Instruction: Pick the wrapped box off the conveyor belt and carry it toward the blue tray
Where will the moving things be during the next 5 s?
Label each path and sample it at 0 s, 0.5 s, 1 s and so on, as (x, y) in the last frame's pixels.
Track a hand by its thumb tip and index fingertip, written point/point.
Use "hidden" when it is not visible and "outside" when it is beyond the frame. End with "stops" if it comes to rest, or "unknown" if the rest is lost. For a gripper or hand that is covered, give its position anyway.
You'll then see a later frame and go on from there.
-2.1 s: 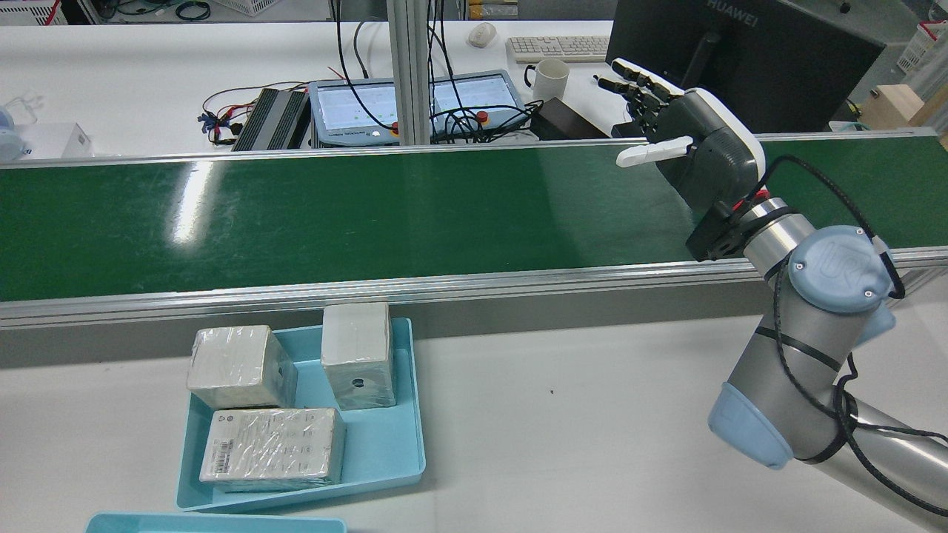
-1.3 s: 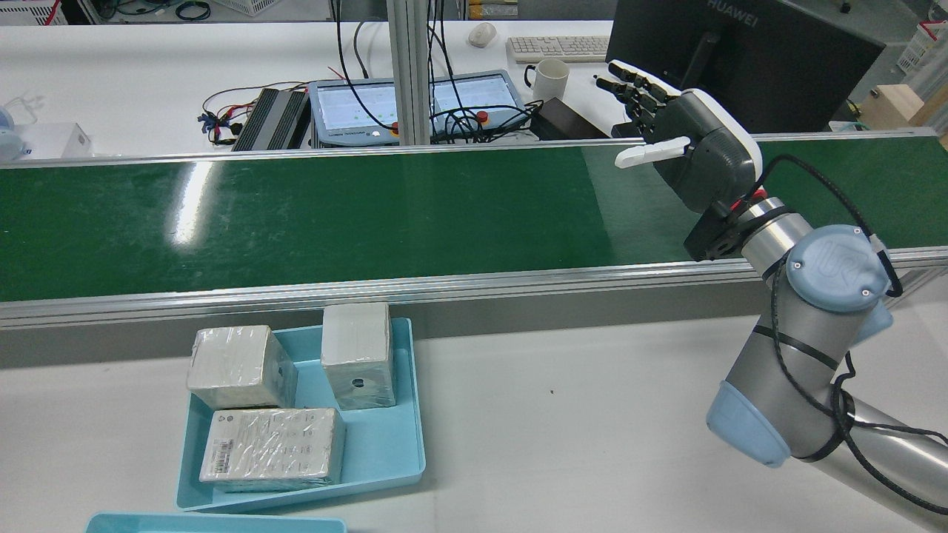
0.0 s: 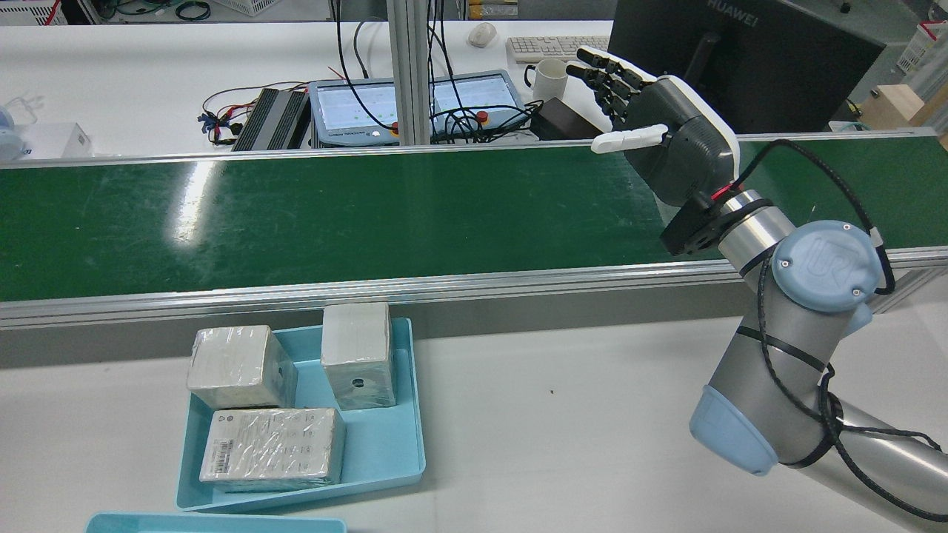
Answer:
plastic-wrapped white box: hidden hidden hidden (7, 216) (19, 208) (28, 198) (39, 189) (57, 184) (76, 182) (100, 181) (134, 179)
five-fingered robot hand: (594, 145)/(579, 50) (584, 148)/(567, 53) (593, 131)/(567, 26) (597, 127)/(567, 18) (590, 142)/(556, 32) (595, 139)/(557, 25) (592, 145)/(558, 38) (567, 163)/(543, 64) (532, 183)/(512, 85) (505, 194)/(501, 95) (526, 168)/(521, 74)

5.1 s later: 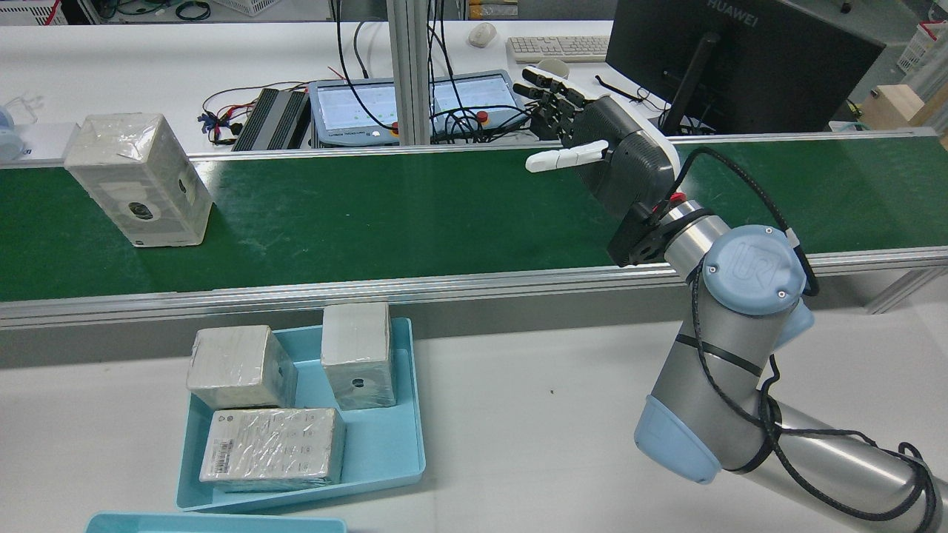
plastic-wrapped white box: (139, 179) (158, 179) (189, 177) (218, 176) (255, 175) (280, 173) (312, 172) (340, 171) (368, 170) (387, 168) (399, 168)
five-fingered robot hand: (529, 164)/(524, 71) (530, 156)/(528, 62) (507, 170)/(508, 76) (481, 186)/(488, 93) (477, 185)/(492, 93) (476, 186)/(489, 95) (454, 186)/(469, 97) (432, 192)/(446, 101) (411, 193)/(426, 104) (399, 197)/(415, 112) (393, 209)/(408, 126)

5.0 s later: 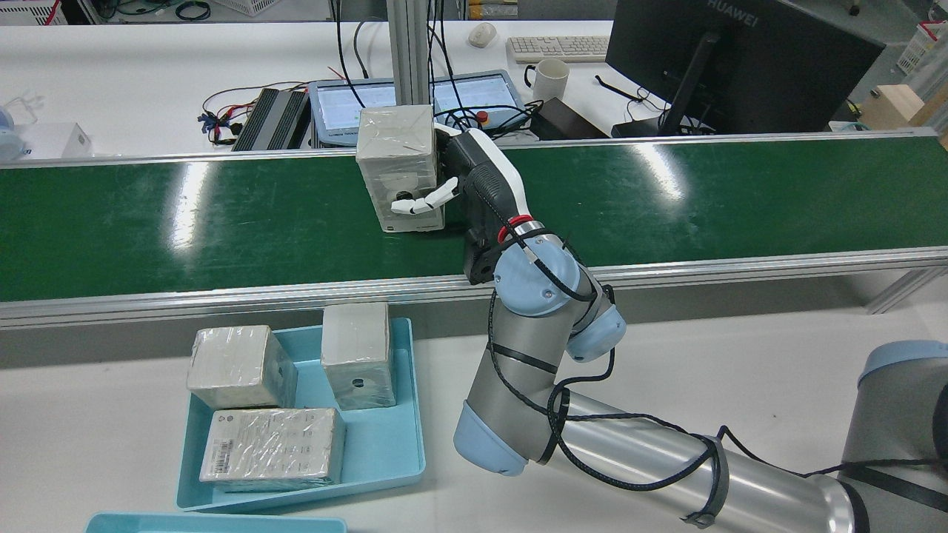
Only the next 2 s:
plastic-wrapped white box: (401, 167) (368, 188) (335, 215) (302, 277) (269, 339)
five-fingered robot hand: (394, 207)/(410, 126) (375, 236)/(379, 134) (355, 272)/(347, 151) (325, 338)/(318, 213) (295, 403)/(289, 276)

